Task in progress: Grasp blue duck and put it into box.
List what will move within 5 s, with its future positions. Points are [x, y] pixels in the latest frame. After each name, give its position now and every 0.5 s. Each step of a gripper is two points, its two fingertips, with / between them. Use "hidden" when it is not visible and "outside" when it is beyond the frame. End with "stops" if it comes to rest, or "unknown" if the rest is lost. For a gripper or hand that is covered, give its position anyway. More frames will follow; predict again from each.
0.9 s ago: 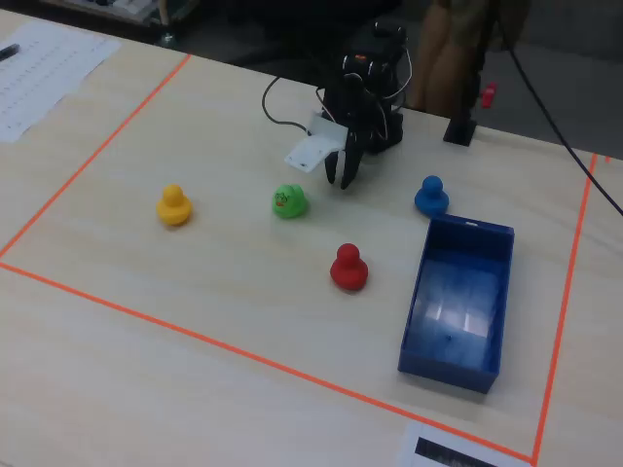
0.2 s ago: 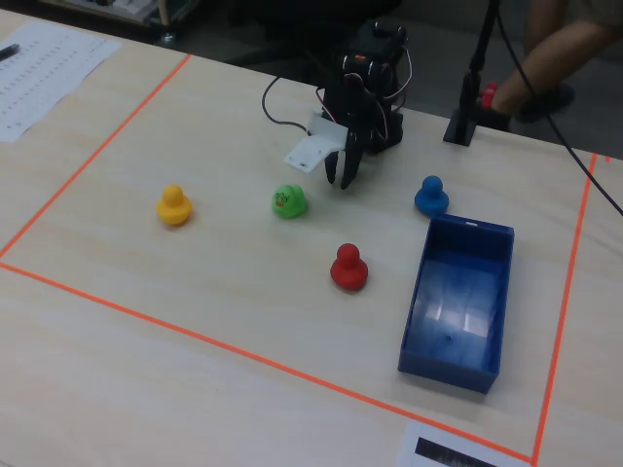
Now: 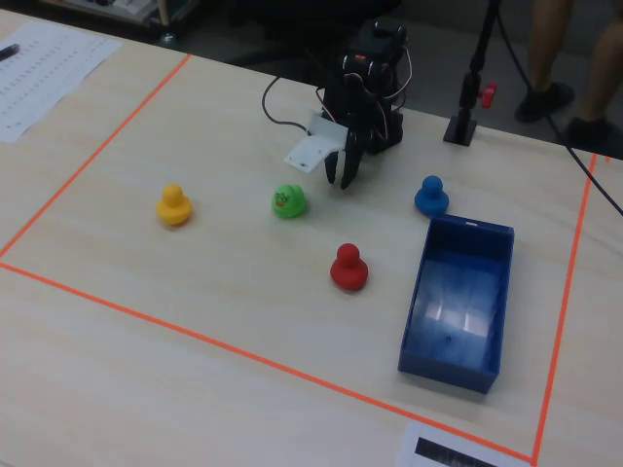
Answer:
blue duck: [431, 197] [431, 197] [431, 197] [431, 197] [431, 197] [431, 197] [431, 197] [431, 197] [423, 195] [410, 190] [446, 213]
black robot gripper: [331, 184]/[344, 189] [331, 184]/[344, 189] [331, 184]/[344, 189] [331, 184]/[342, 188] [354, 166]/[377, 167] [387, 157]/[425, 156] [410, 171]/[455, 170] [406, 185]/[453, 183] [403, 191]/[439, 190] [399, 193]/[417, 194] [435, 213]/[453, 214]

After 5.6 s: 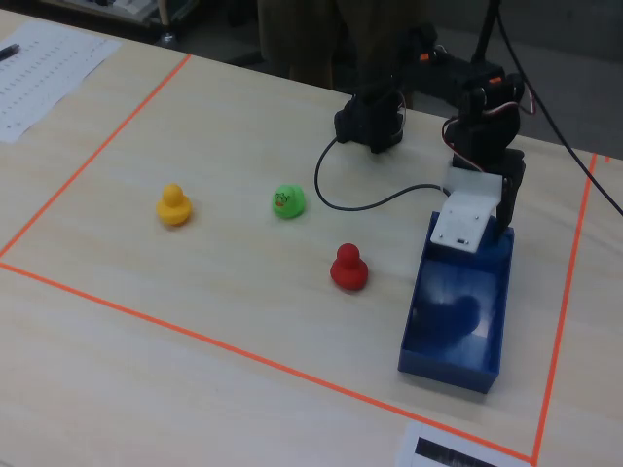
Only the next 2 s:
blue duck: [489, 240] [458, 285] [434, 320] stops
black robot gripper: [478, 238]/[496, 239] [420, 208]/[433, 209] [370, 183]/[379, 184] [354, 184]/[362, 185] [338, 185]/[344, 187]

